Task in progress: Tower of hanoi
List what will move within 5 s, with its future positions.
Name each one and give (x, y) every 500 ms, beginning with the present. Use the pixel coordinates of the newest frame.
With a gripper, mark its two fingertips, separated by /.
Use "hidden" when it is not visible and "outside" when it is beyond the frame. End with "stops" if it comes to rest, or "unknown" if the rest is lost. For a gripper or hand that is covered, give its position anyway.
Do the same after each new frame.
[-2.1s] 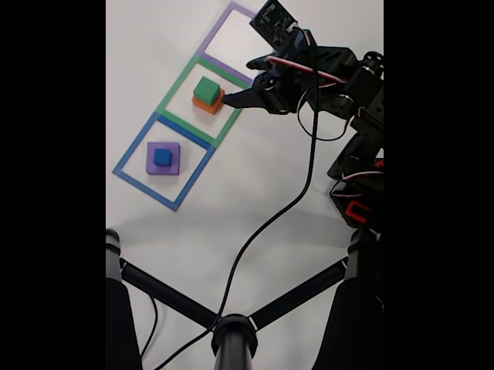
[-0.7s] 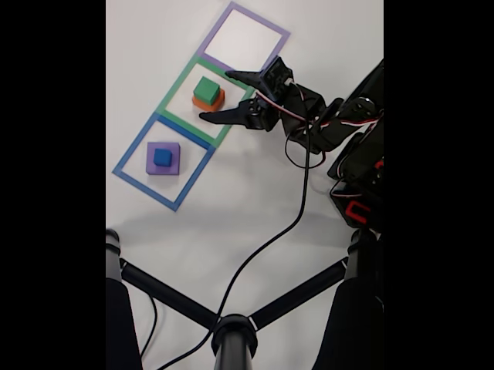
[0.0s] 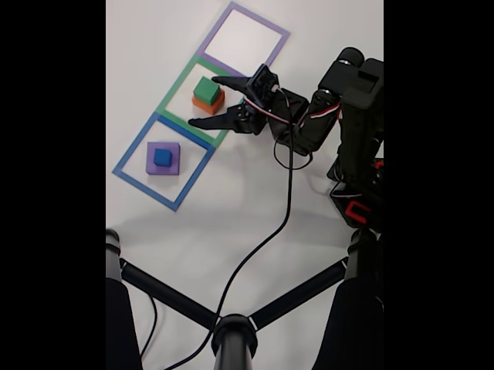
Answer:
green cube: (207, 91) (207, 91) (207, 90) (202, 82) (208, 57) (267, 21) (312, 2) (281, 1) (266, 12) (256, 26) (248, 37)
black robot gripper: (212, 79)/(189, 122) (212, 79)/(192, 111) (212, 79)/(195, 100) (207, 71)/(192, 91) (214, 46)/(197, 67) (273, 14)/(254, 31) (318, 0)/(300, 8) (289, 0)/(270, 8) (272, 4)/(252, 16) (263, 17)/(243, 29) (256, 28)/(236, 40)

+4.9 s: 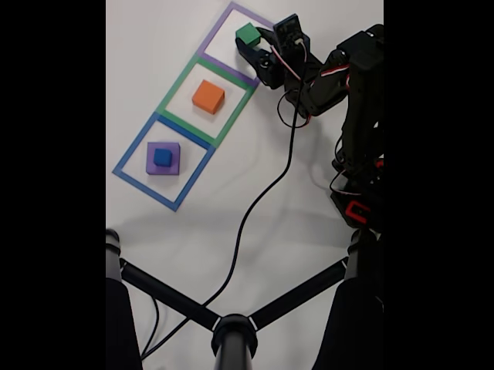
black robot gripper: (256, 28)/(236, 39) (257, 29)/(235, 42) (257, 31)/(232, 45) (261, 21)/(230, 40) (256, 45)/(249, 52) (269, 61)/(263, 71) (277, 80)/(272, 91) (258, 102)/(253, 126) (224, 114)/(214, 163) (196, 120)/(188, 176) (188, 126)/(180, 180)

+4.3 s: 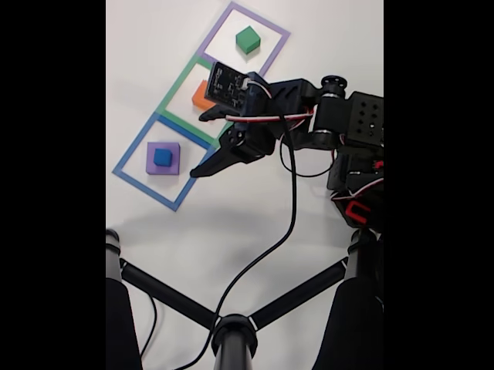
small blue cube: (163, 157) (163, 157) (163, 157) (163, 157) (163, 157) (163, 157) (163, 157) (161, 155) (158, 152) (171, 107) (245, 52)
black robot gripper: (200, 118)/(191, 174) (191, 124)/(183, 179) (182, 129)/(175, 183) (174, 135)/(168, 187) (167, 139)/(161, 185) (159, 143)/(154, 183) (155, 146)/(150, 176) (153, 145)/(149, 167) (151, 142)/(147, 161) (166, 98)/(160, 119) (243, 45)/(230, 66)

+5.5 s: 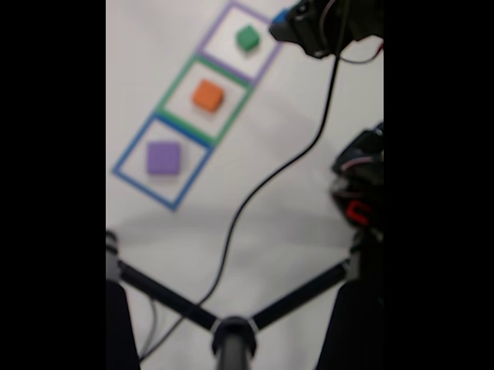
small blue cube: (283, 19) (270, 29) (264, 24) (260, 25) (256, 21) (256, 24) (252, 29) stops
black robot gripper: (285, 13)/(270, 30) (273, 22)/(257, 34) (266, 15)/(250, 25) (263, 16)/(247, 26) (259, 12)/(242, 21) (258, 14)/(242, 23) (255, 19)/(239, 28) (258, 20)/(241, 31) (272, 22)/(250, 40) (286, 24)/(259, 49) (299, 37)/(278, 58)

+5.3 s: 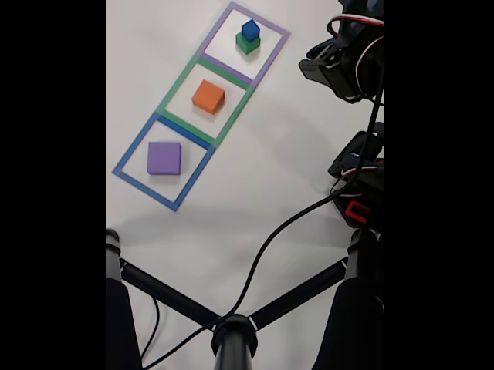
orange cube: (208, 97) (208, 97) (208, 97) (208, 97) (208, 97) (208, 97) (208, 97) (208, 97) (208, 97) (210, 95) (205, 79)
black robot gripper: (307, 55)/(299, 65) (288, 67)/(264, 95) (267, 70)/(241, 106) (247, 73)/(219, 118) (237, 79)/(209, 125) (229, 77)/(202, 123) (222, 80)/(196, 125) (218, 83)/(195, 123) (218, 85)/(198, 113) (218, 85)/(200, 108) (214, 68)/(195, 94)

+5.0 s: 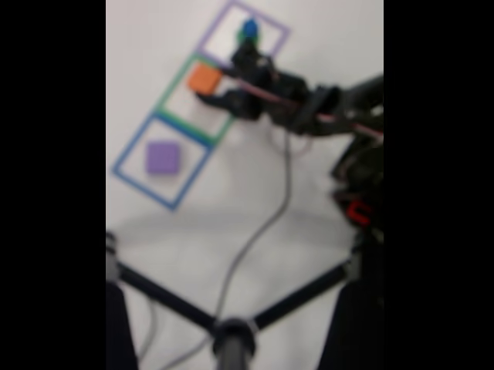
orange cube: (205, 79) (218, 62) (245, 72) (240, 111) (194, 131) (164, 146) (155, 149) (160, 153) (161, 155) (157, 154) (157, 154)
black robot gripper: (214, 68)/(195, 94) (228, 49)/(210, 78) (259, 54)/(237, 94) (248, 89)/(234, 133) (200, 113)/(191, 151) (168, 129)/(160, 163) (159, 133)/(151, 166) (163, 138)/(156, 169) (164, 140)/(157, 171) (159, 139)/(152, 170) (159, 139)/(152, 170)

